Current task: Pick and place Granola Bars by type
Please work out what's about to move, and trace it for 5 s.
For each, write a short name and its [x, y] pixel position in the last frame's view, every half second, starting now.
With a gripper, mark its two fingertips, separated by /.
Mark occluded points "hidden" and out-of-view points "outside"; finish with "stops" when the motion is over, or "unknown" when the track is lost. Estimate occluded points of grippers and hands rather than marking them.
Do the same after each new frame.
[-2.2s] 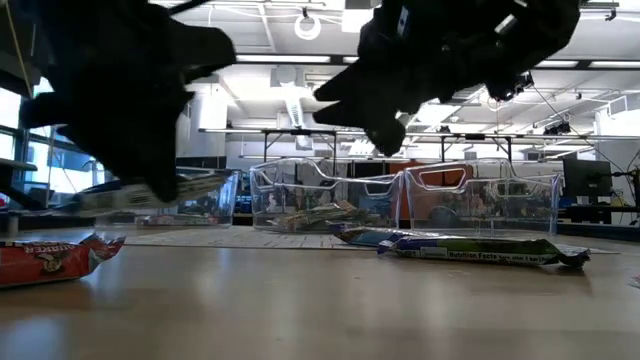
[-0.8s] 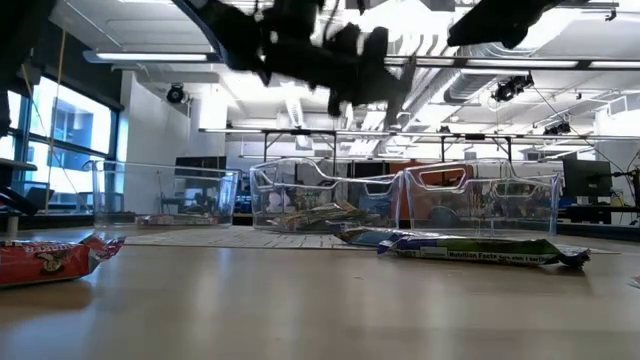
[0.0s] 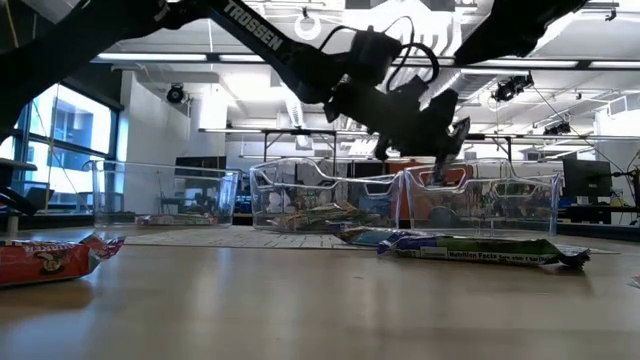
blue and silver granola bar: [450, 150] [461, 225] stops
blue granola bar: [392, 237] [392, 237] [392, 237] [392, 237] [392, 237] [391, 237] [387, 236] [390, 218] [421, 144] [472, 148] [470, 176]
robot's left gripper: [450, 152]/[457, 149] [442, 156]/[458, 150] [393, 69]/[406, 58] outside [327, 9]/outside [323, 13]/[332, 1] [323, 14]/[332, 1] [322, 15]/[330, 2] stops
robot's right gripper: [456, 57]/[457, 61] [462, 63]/[462, 68] [475, 73]/[472, 81] [449, 183]/[442, 189] [389, 217]/[388, 216] [370, 235]/[372, 234] [365, 234]/[367, 232] [363, 230]/[363, 230] [405, 108]/[405, 108] [456, 137]/[457, 137] [464, 165]/[464, 165]

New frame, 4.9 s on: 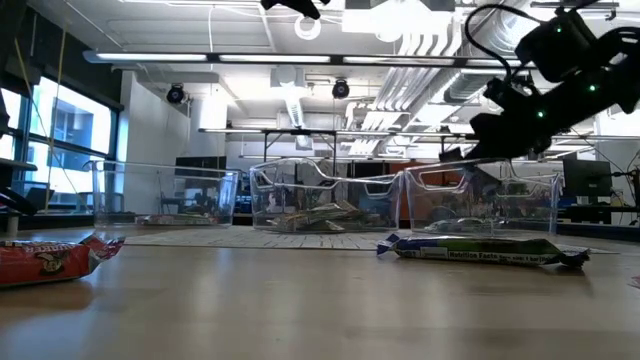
blue granola bar: [470, 171] [471, 198] [472, 225] stops
green and purple granola bar: [483, 250] [483, 250] [483, 250] [483, 250] [476, 249] [469, 248] [467, 248] [469, 248] [462, 249] stops
robot's right gripper: [464, 163]/[464, 163] [460, 163]/[465, 162] [424, 78]/[422, 87] [446, 136]/[436, 145] [457, 236]/[445, 235] [440, 222]/[433, 217] [461, 239]/[451, 234] [461, 240]/[451, 236] [449, 233]/[443, 229] [460, 239]/[451, 234] [462, 262]/[453, 253]

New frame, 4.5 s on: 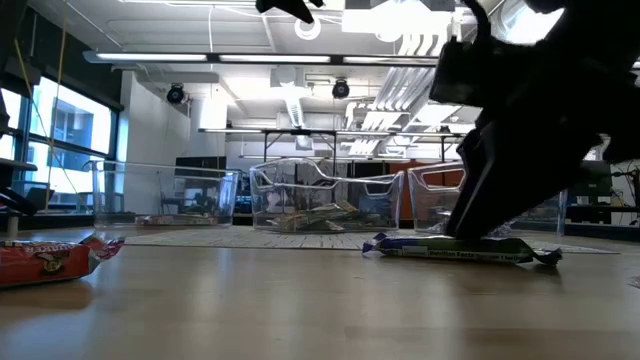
green and purple granola bar: [462, 249] [461, 248] [468, 222] [485, 159] [498, 117] [498, 156] [498, 194] [499, 211] stops
robot's left gripper: [312, 22]/[320, 7] [312, 22]/[320, 7] [312, 22]/[320, 7] [312, 22]/[320, 7] [315, 19]/[324, 4] [315, 20]/[323, 4] [315, 20]/[323, 4] [315, 20]/[323, 4] [315, 20]/[323, 4] [301, 23]/[309, 4] [210, 39]/[220, 28]
robot's right gripper: [460, 239]/[451, 234] [462, 262]/[453, 253] [477, 225]/[471, 222] [489, 97]/[490, 95] [494, 124]/[497, 120] [486, 167]/[488, 166] [495, 208]/[497, 207] [497, 215]/[498, 213] [499, 198]/[500, 194] [442, 122]/[444, 127] [446, 92]/[441, 97]

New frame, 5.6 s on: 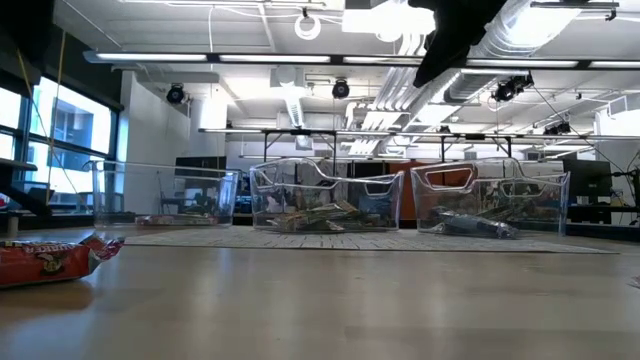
red Quaker granola bar: [42, 262] [42, 262] [42, 262] [37, 272] [33, 272] [31, 253] [120, 170] [170, 132] [167, 169] [172, 211] [173, 213]
robot's left gripper: [39, 61]/[43, 51] [67, 165]/[87, 151] [53, 204]/[65, 171] outside outside outside [155, 173]/[158, 169] [195, 126]/[198, 126] [158, 160]/[162, 161] [171, 173]/[179, 175] [207, 120]/[215, 119]
robot's right gripper: [420, 78]/[417, 85] [419, 77]/[416, 84] [419, 77]/[416, 84] [413, 75]/[410, 81] [410, 73]/[407, 79] [409, 73]/[407, 78] [408, 72]/[405, 77] [401, 66]/[399, 72] [400, 65]/[397, 71] [400, 65]/[397, 70] [388, 50]/[386, 58]

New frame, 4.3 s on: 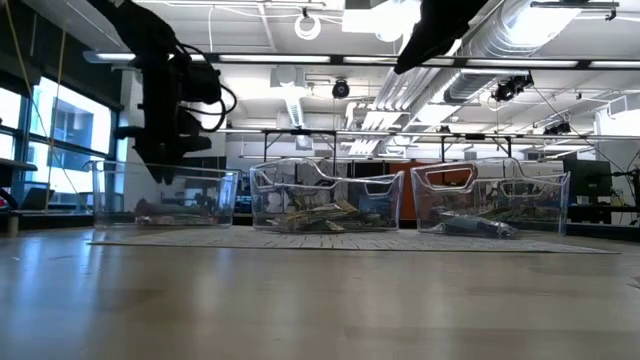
red granola bar: [637, 282] [637, 282] [637, 282] [637, 282] [637, 282] [553, 234] [414, 155] [275, 75] [230, 86] [207, 124] [185, 161]
robot's left gripper: [160, 181]/[167, 183] [191, 139]/[199, 139] [221, 112]/[229, 111] [235, 102]/[243, 101] [238, 101]/[246, 99] [237, 102]/[245, 100] [236, 101]/[244, 99] [199, 59]/[206, 56] [176, 33]/[183, 29] stops
robot's right gripper: [400, 65]/[397, 71] [391, 57]/[389, 63] outside/[455, 28] outside outside outside outside [283, 74]/[283, 78] [232, 36]/[236, 39] [197, 114]/[202, 117] [183, 136]/[193, 136]

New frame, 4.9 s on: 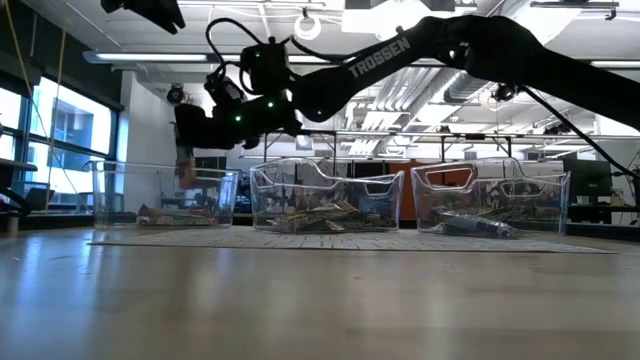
red granola bar: [185, 157] [183, 176] [181, 194] [179, 213] stops
robot's left gripper: [177, 34]/[184, 29] [179, 33]/[186, 28] [142, 28]/[149, 23] [144, 22]/[142, 9] [168, 74]/[166, 65] [178, 77]/[176, 70] [180, 98]/[178, 91] [179, 124]/[178, 117] [179, 134]/[179, 126] stops
robot's right gripper: [182, 135]/[190, 136] [179, 125]/[193, 129] outside outside [478, 19]/[468, 32] [517, 18]/[503, 32] [509, 37]/[497, 49] [505, 73]/[493, 85] stops

